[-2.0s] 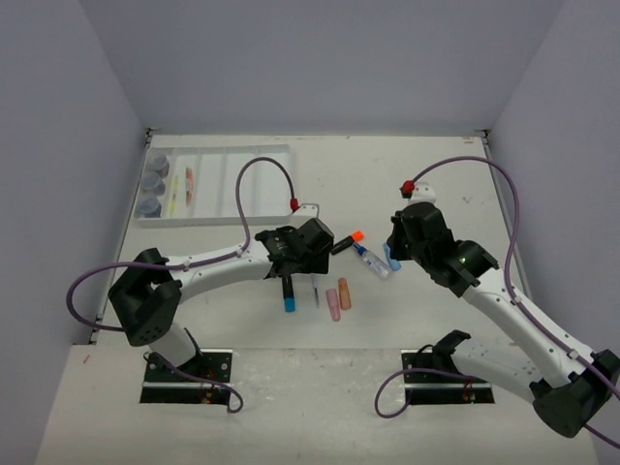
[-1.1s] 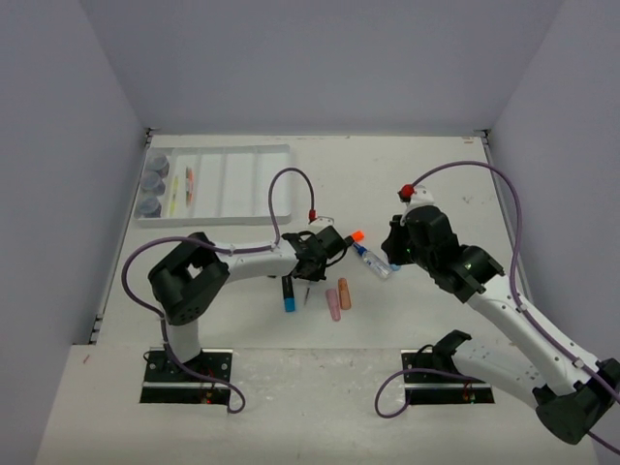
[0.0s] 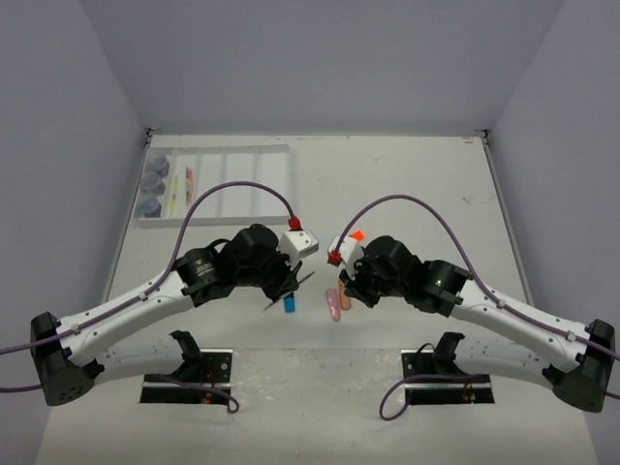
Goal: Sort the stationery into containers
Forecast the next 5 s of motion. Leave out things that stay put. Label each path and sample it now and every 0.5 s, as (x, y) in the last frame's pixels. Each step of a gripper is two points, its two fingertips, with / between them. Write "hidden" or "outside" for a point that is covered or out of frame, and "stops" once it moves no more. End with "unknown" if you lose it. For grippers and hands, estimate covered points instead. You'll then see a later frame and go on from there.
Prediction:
thin grey pen: (289, 291) (305, 315) (317, 332) (317, 331) (316, 331) (318, 327) (320, 325) (321, 325) (322, 324) (324, 321) (325, 318)
robot's left gripper: (298, 286)/(298, 286) (311, 321)/(311, 321) (324, 325)/(324, 325) (324, 322)/(324, 322) (324, 320)/(324, 320) (325, 316)/(325, 316) (325, 316)/(325, 316) (325, 317)/(325, 317) (326, 316)/(326, 316) (329, 315)/(329, 315) (329, 307)/(329, 307)
robot's right gripper: (346, 290)/(346, 290) (348, 295)/(348, 294) (354, 278)/(354, 277) (355, 283)/(355, 283) (353, 290)/(353, 290) (347, 297)/(347, 296) (346, 294)/(346, 293) stops

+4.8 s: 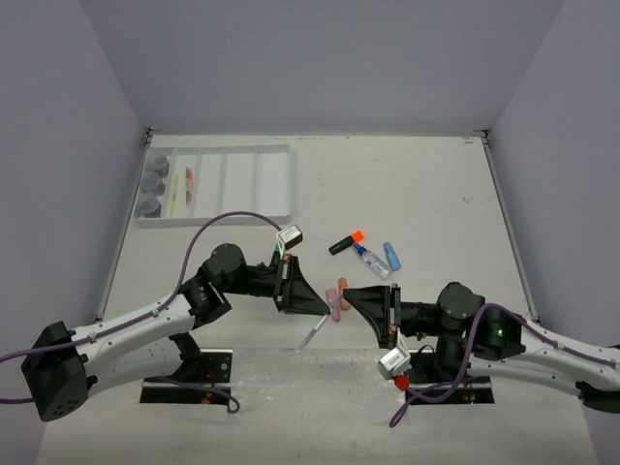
thin grey pen: (324, 319) (326, 317) (322, 315) (322, 313) (324, 306) (326, 296) (329, 287) (334, 270) (325, 262) (316, 254) (307, 246)
robot's left gripper: (329, 309)/(329, 309) (330, 307)/(330, 307) (328, 303)/(328, 303) (327, 302)/(327, 302) (328, 295)/(328, 295) (331, 294)/(331, 294) (333, 279)/(333, 279) (336, 261)/(336, 261) (324, 231)/(324, 231) (307, 233)/(307, 233) (305, 242)/(305, 242)
robot's right gripper: (343, 295)/(343, 294) (337, 293)/(337, 292) (340, 293)/(339, 292) (336, 291)/(336, 290) (336, 284)/(336, 284) (339, 282)/(339, 282) (332, 294)/(331, 292) (343, 289)/(343, 283) (349, 229)/(370, 211) (326, 263)/(333, 247) (306, 272)/(309, 261)

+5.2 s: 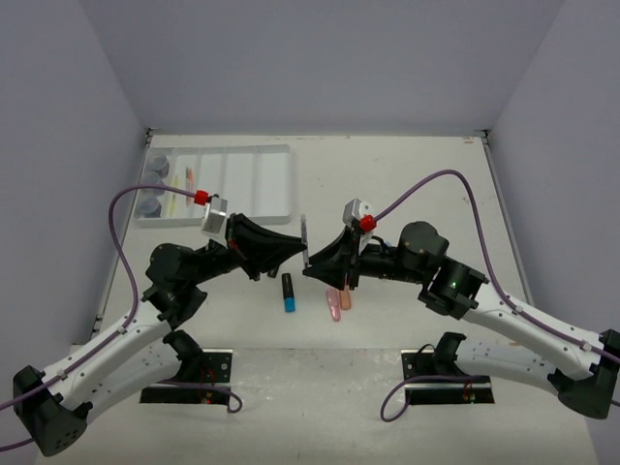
thin grey pen: (304, 243) (303, 243) (301, 243) (303, 247) (306, 252) (307, 252) (308, 250) (309, 250) (305, 252) (305, 241) (310, 219)
robot's left gripper: (304, 243)/(304, 243) (304, 240)/(305, 246) (307, 245)/(307, 246) (308, 254)/(308, 254) (309, 254)/(309, 254) (310, 248)/(310, 248) (312, 248)/(312, 248) (314, 248)/(314, 248) (311, 251)/(311, 251) (305, 250)/(305, 250) (311, 211)/(311, 211)
robot's right gripper: (303, 269)/(306, 261) (296, 263)/(297, 261) (295, 268)/(298, 257) (326, 233)/(339, 211) (309, 221)/(318, 209) (304, 230)/(311, 221) (301, 231)/(310, 220) (305, 226)/(307, 223) (303, 230)/(303, 229) (294, 231)/(295, 230) (347, 178)/(379, 171)

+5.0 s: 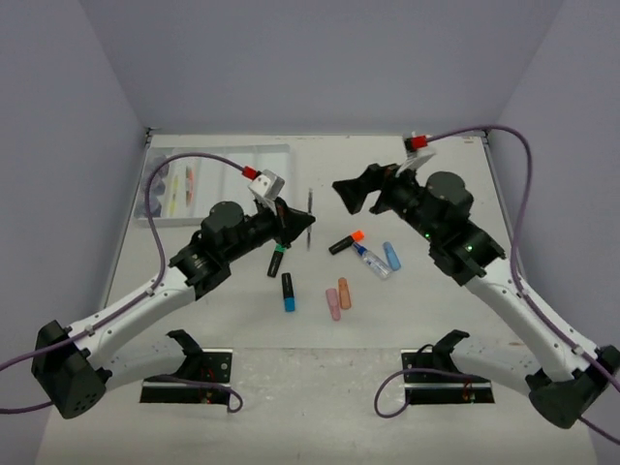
thin grey pen: (310, 219) hidden hidden hidden (184, 186) (185, 186) (185, 186) (185, 186) hidden hidden hidden
green-capped black highlighter: (277, 259) (277, 259) (277, 259) (277, 259) (277, 259) (277, 259) (277, 259) hidden hidden (204, 184) hidden
robot's left gripper: (313, 216)/(313, 216) (180, 126)/(180, 126) (176, 162)/(176, 162) (167, 171)/(198, 173) (228, 159)/(263, 155) (259, 246)/(286, 251) (273, 253)/(279, 254) (248, 172)/(254, 172) (198, 167)/(202, 167) (189, 168)/(218, 168) (265, 224)/(300, 227)
robot's right gripper: (335, 183)/(366, 175) (373, 214)/(405, 212) (373, 210)/(405, 206) (370, 211)/(401, 207) (367, 212)/(398, 211) (359, 219)/(388, 216) (359, 219)/(387, 217) (359, 219)/(387, 216) (361, 219)/(389, 216) (358, 222)/(386, 219) (362, 218)/(392, 216)

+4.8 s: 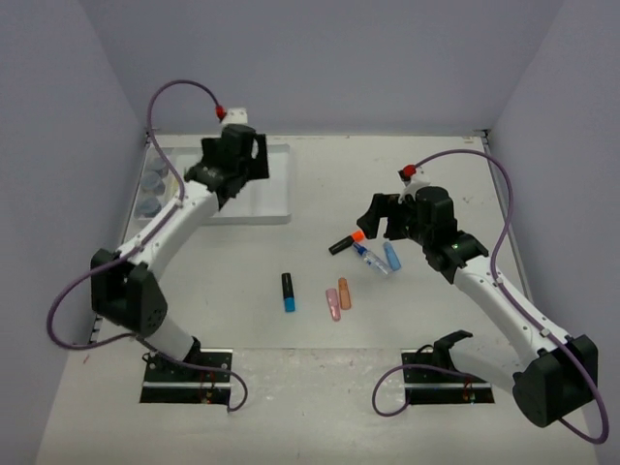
blue-capped black highlighter: (288, 293) (288, 293) (288, 293) hidden hidden hidden (214, 183) stops
robot's left gripper: (223, 169)/(258, 166) (274, 272)/(307, 276) (281, 287)/(296, 288) (283, 280)/(291, 280) (230, 158)/(238, 157) (206, 162)/(213, 163) (212, 175)/(218, 176) (195, 171)/(221, 173) (273, 148)/(299, 152) (334, 226)/(344, 233) (339, 240)/(346, 246)
robot's right gripper: (359, 221)/(388, 218) (365, 215)/(395, 214) (365, 216)/(395, 214) (365, 216)/(395, 214) (365, 215)/(395, 214) (365, 215)/(394, 213) (364, 215)/(394, 213) (363, 216)/(392, 214) (380, 209)/(409, 211) (393, 205)/(419, 209) (393, 205)/(419, 209)

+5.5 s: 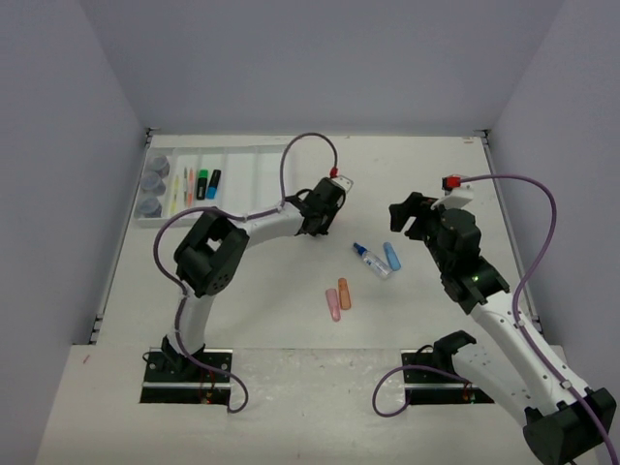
translucent orange tube: (344, 294) (344, 294) (344, 294) (344, 294) (344, 294) (344, 294) (344, 294) (347, 291) (344, 285) (329, 276) (325, 279)
robot's left gripper: (316, 221)/(322, 224) (185, 156)/(192, 155) (200, 172)/(207, 172) (199, 175)/(217, 175) (223, 150)/(258, 145) (208, 225)/(244, 224) (220, 241)/(254, 245) (222, 239)/(255, 244) (255, 239)/(281, 245) (313, 265)/(310, 291) (325, 271)/(325, 277)
robot's right gripper: (392, 205)/(419, 209) (392, 205)/(418, 209) (390, 206)/(416, 210) (388, 207)/(414, 211) (375, 208)/(396, 209) (339, 261)/(357, 258) (340, 290)/(353, 286) (343, 298)/(353, 295) (346, 277)/(349, 277) (326, 279)/(327, 277) (321, 287)/(322, 285)

